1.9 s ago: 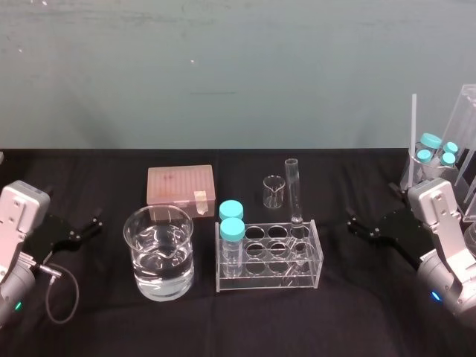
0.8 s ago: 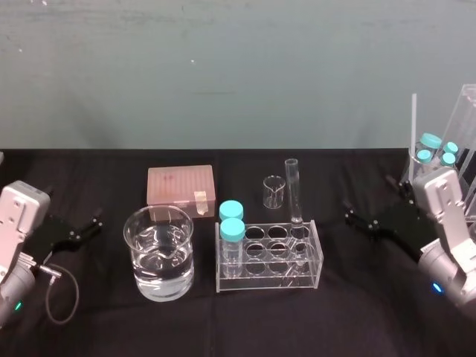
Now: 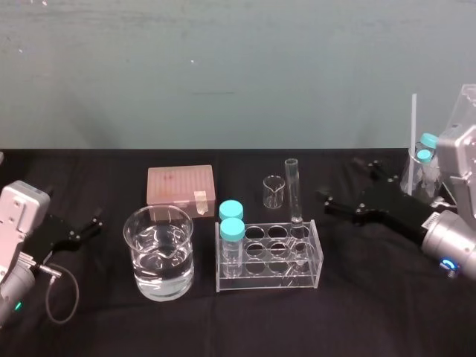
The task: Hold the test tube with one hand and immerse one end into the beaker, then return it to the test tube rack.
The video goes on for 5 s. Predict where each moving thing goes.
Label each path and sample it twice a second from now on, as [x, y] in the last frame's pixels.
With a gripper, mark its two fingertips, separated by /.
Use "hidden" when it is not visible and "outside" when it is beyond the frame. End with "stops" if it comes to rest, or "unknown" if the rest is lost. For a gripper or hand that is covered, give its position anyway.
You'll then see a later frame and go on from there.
clear glass test tube: [296, 213] [296, 213] [296, 213] [296, 213] [296, 213] [296, 213] [296, 213] [298, 211] [300, 210] [300, 210] [302, 202]
robot's right gripper: [316, 188]/[349, 162] [283, 199]/[311, 170] [280, 196]/[308, 170] [270, 198]/[297, 173] [266, 198]/[293, 173] [266, 197]/[293, 172] [267, 196]/[292, 173] [274, 190]/[286, 179] [277, 188]/[284, 181] [277, 188]/[284, 182] [280, 180]/[286, 174]

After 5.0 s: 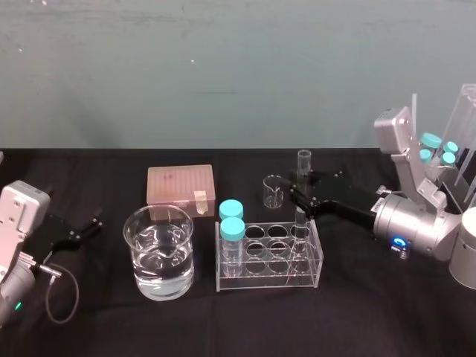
clear glass test tube: [302, 202] [305, 187] [309, 172] [310, 166] [311, 164] [312, 165] [310, 165] [303, 164] [283, 150] [255, 138] [238, 136]
robot's right gripper: [280, 180]/[286, 174] [283, 165]/[290, 159] [287, 150]/[295, 144] [289, 143]/[296, 137] [290, 142]/[297, 136] [290, 144]/[297, 137] [289, 144]/[297, 138] [281, 143]/[288, 136] [260, 129]/[267, 121] [229, 120]/[236, 112] [211, 120]/[216, 111]

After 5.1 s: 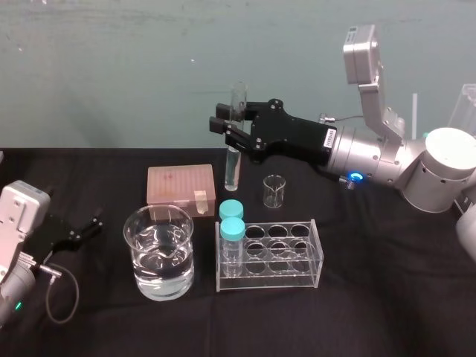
clear glass test tube: [235, 136] [215, 139] [191, 144] [170, 159] [163, 172] [159, 185] [156, 196] [157, 200] [158, 204] [159, 208] [159, 209]
robot's right gripper: [208, 120]/[213, 111] [186, 121]/[190, 111] [161, 128]/[165, 117] [138, 144]/[141, 133] [128, 163]/[132, 152] [126, 174]/[129, 164] [124, 185]/[128, 175] [127, 193]/[131, 183] [129, 197]/[132, 187] [129, 201]/[133, 191] [129, 203]/[132, 193]

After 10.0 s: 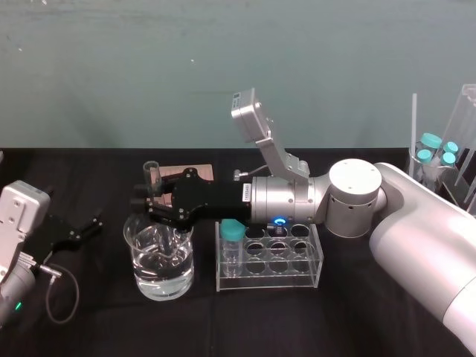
clear glass test tube: [159, 210] [159, 207] [159, 204] [159, 197] [164, 170] [185, 144] [217, 136] [250, 141] [277, 154] [296, 171] [302, 177]
robot's right gripper: [129, 202]/[133, 192] [129, 202]/[133, 192] [129, 201]/[133, 191] [128, 189]/[132, 178] [133, 155]/[137, 145] [155, 125]/[161, 115] [191, 114]/[197, 105] [227, 119]/[234, 111] [253, 132]/[261, 125] [276, 149]/[284, 143] [278, 154]/[287, 148]

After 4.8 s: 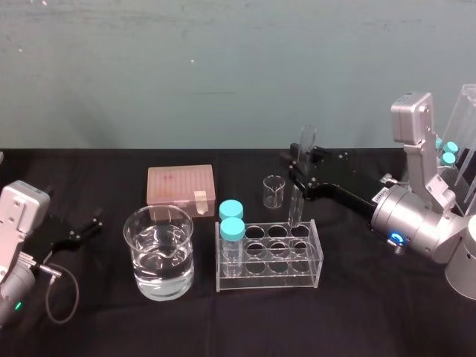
clear glass test tube: [301, 176] [303, 178] [309, 184] [304, 198] [299, 209] [298, 210] [299, 210] [296, 213] stops
robot's right gripper: [279, 153]/[288, 147] [281, 156]/[289, 150] [286, 162]/[294, 156] [283, 175]/[291, 169] [277, 188]/[284, 182] [276, 190]/[284, 184] [276, 190]/[284, 184] [268, 194]/[289, 178] [264, 198]/[295, 175] [272, 171]/[306, 147] [329, 121]/[371, 103]

